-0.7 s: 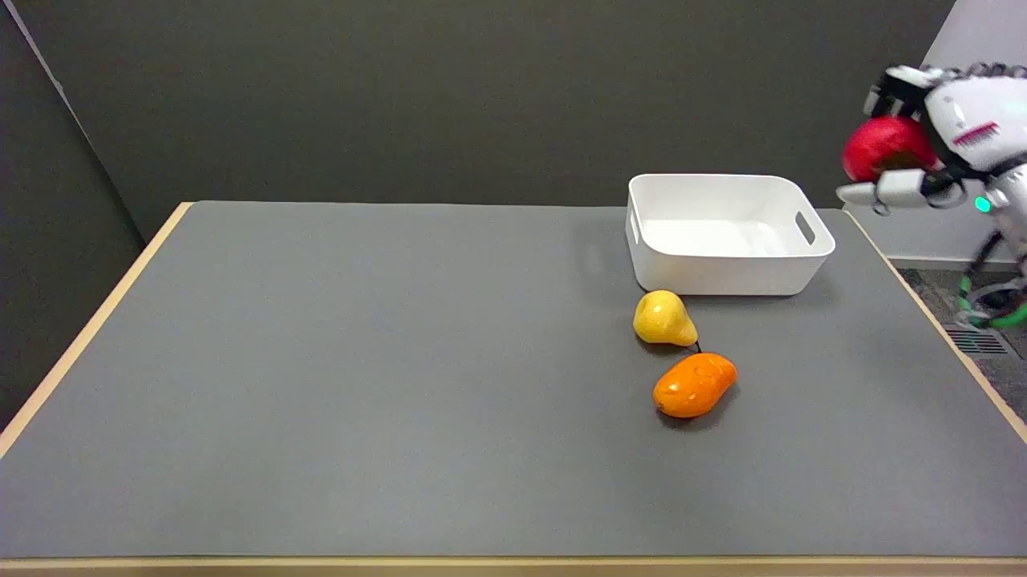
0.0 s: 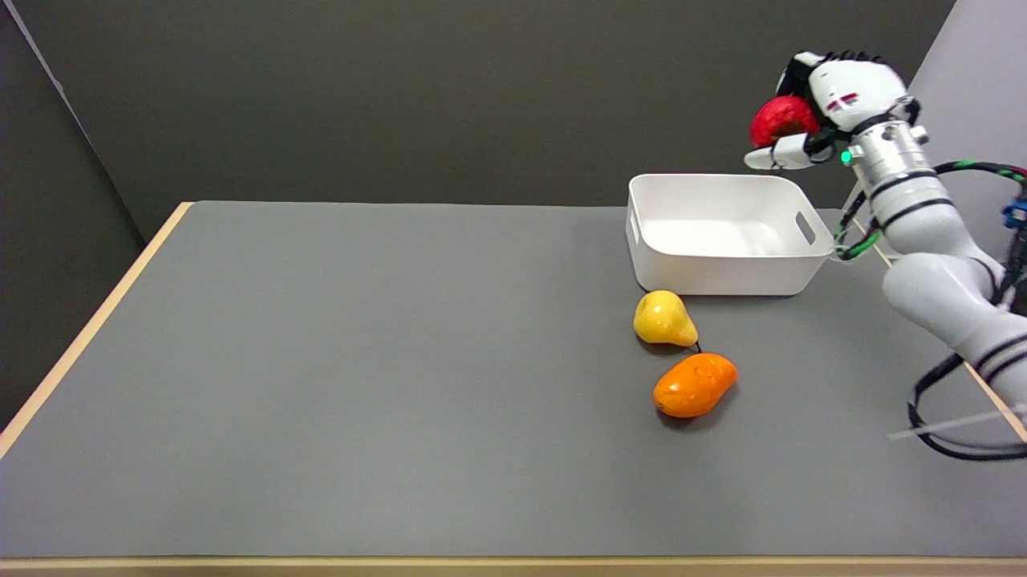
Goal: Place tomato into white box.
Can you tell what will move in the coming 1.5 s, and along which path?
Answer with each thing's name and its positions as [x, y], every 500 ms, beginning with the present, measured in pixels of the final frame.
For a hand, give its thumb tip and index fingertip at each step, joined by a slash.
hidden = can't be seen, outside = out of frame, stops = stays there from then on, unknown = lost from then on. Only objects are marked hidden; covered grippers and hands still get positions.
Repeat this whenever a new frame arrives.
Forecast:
red tomato: [785, 125] [756, 153] [735, 195] [717, 219]
white five-fingered robot hand: [749, 160]/[783, 93] [732, 182]/[746, 123] [725, 191]/[729, 137] [711, 170]/[722, 119]

